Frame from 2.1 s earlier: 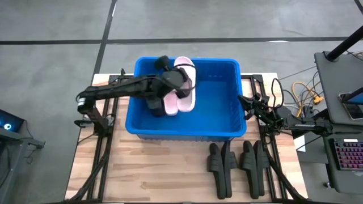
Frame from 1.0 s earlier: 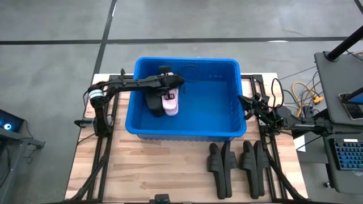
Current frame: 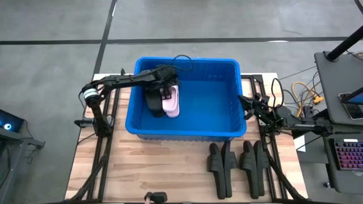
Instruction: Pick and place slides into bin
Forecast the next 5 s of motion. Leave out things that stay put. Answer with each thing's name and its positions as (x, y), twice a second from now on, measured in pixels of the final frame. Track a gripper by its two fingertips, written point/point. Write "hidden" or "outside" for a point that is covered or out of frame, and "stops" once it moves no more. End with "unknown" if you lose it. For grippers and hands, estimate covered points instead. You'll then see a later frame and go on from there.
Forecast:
black slide sandal: (217, 169) (217, 169) (217, 169) (217, 169) (217, 169) (217, 169) (217, 169) (216, 169) (215, 170) (213, 172) (209, 170)
robot's left gripper: (167, 78)/(169, 89) (178, 76)/(181, 90) (204, 103)/(200, 115) (208, 152)/(208, 166) (212, 166)/(214, 181) (204, 158)/(207, 171) (204, 159)/(208, 173) (207, 160)/(211, 174) (208, 157)/(212, 168) (212, 161)/(212, 161) (207, 165)/(207, 165)

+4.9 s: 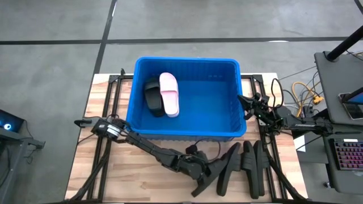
black slide sandal: (211, 173) (202, 156) (199, 114) (197, 90) (195, 89) (200, 91) (212, 100) (212, 90) (213, 85) (212, 83) (216, 93)
robot's left gripper: (210, 165)/(210, 165) (202, 162)/(202, 162) (196, 93)/(196, 94) (190, 77)/(190, 77) (196, 82)/(196, 82) (199, 82)/(199, 82) (213, 93)/(213, 93) (215, 84)/(215, 84) (216, 82)/(216, 82) (217, 78)/(217, 79) (201, 92)/(201, 98)
robot's right gripper: (238, 96)/(238, 96) (238, 96)/(238, 96) (238, 96)/(238, 96) (238, 96)/(238, 96) (238, 96)/(238, 96) (237, 96)/(237, 96) (240, 96)/(240, 95) (244, 87)/(244, 88) (235, 83)/(236, 84) (228, 83)/(228, 83) (230, 89)/(230, 89)

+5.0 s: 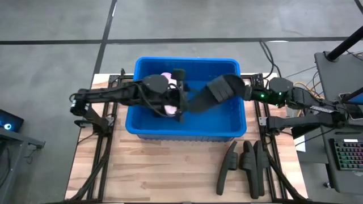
black slide sandal: (216, 93) (210, 108) (206, 116) (204, 111) (201, 103) (197, 95) (197, 89) (202, 86) (204, 84) stops
robot's left gripper: (201, 92)/(201, 98) (197, 108)/(195, 114) (197, 107)/(196, 113) (194, 99)/(194, 105) (197, 95)/(197, 96) (192, 88)/(192, 88) (189, 78)/(189, 78) (194, 73)/(194, 73) (198, 73)/(198, 73) stops
robot's right gripper: (230, 89)/(230, 89) (222, 104)/(222, 104) (217, 103)/(217, 103) (217, 99)/(217, 99) (218, 99)/(218, 99) (221, 93)/(222, 91) (224, 92)/(224, 87) (219, 97)/(218, 91) (217, 98)/(217, 92) (222, 94)/(223, 87) (218, 93)/(219, 87)

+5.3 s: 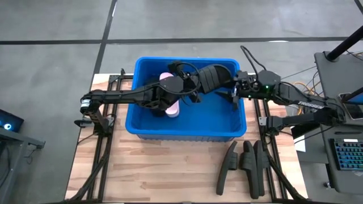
black slide sandal: (205, 81) (204, 81) (204, 87) (201, 95) (198, 96) (200, 99) (204, 102) (197, 97) (198, 94) (204, 94) (204, 91)
robot's left gripper: (200, 72)/(200, 72) (200, 71)/(201, 73) (184, 68)/(188, 78) (172, 69)/(176, 80) (191, 92)/(190, 103) (195, 86)/(194, 95) (199, 87)/(199, 92) (191, 85)/(192, 85) (191, 82)/(191, 82) (198, 82)/(198, 82) (198, 82)/(198, 82)
robot's right gripper: (215, 92)/(216, 85) (215, 86)/(215, 86) (218, 89)/(218, 89) (215, 89)/(215, 89) (211, 85)/(211, 85) (215, 88)/(215, 88) (218, 89)/(218, 89) (215, 84)/(214, 84) (226, 81)/(227, 75) (217, 94)/(221, 83) (213, 90)/(216, 81)

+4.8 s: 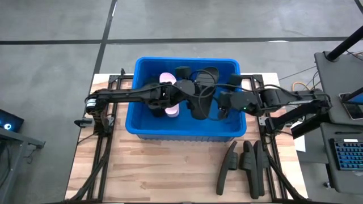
black slide sandal: (204, 93) (205, 88) (209, 91) (205, 92) (196, 97) (194, 97) stops
robot's left gripper: (198, 81)/(198, 81) (201, 81)/(201, 81) (204, 84)/(204, 85) (184, 73)/(188, 83) (168, 70)/(173, 80) (169, 70)/(174, 80) (169, 69)/(174, 79) (169, 69)/(174, 79) (175, 73)/(180, 83) (176, 74)/(180, 84) (185, 77)/(189, 88)
robot's right gripper: (212, 95)/(215, 86) (214, 85)/(218, 77) (215, 79)/(215, 79) (208, 83)/(208, 83) (197, 88)/(197, 88) (193, 83)/(193, 83) (191, 86)/(192, 84) (191, 91)/(193, 84) (194, 89)/(197, 81) (210, 76)/(212, 69) (244, 113)/(241, 106)

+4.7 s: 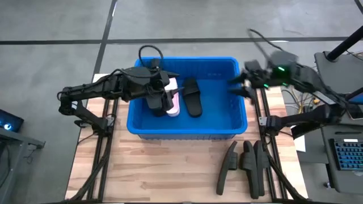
robot's left gripper: (179, 75)/(183, 86) (187, 78)/(191, 89) (187, 77)/(192, 87) stops
robot's right gripper: (227, 90)/(227, 83) (246, 128)/(244, 122) (247, 159)/(248, 150) (240, 171)/(243, 163) (234, 173)/(237, 165) (230, 168)/(233, 160) (229, 161)/(230, 159) (226, 162)/(226, 162) (226, 165)/(227, 161) (224, 165)/(225, 159) (222, 158)/(222, 158)

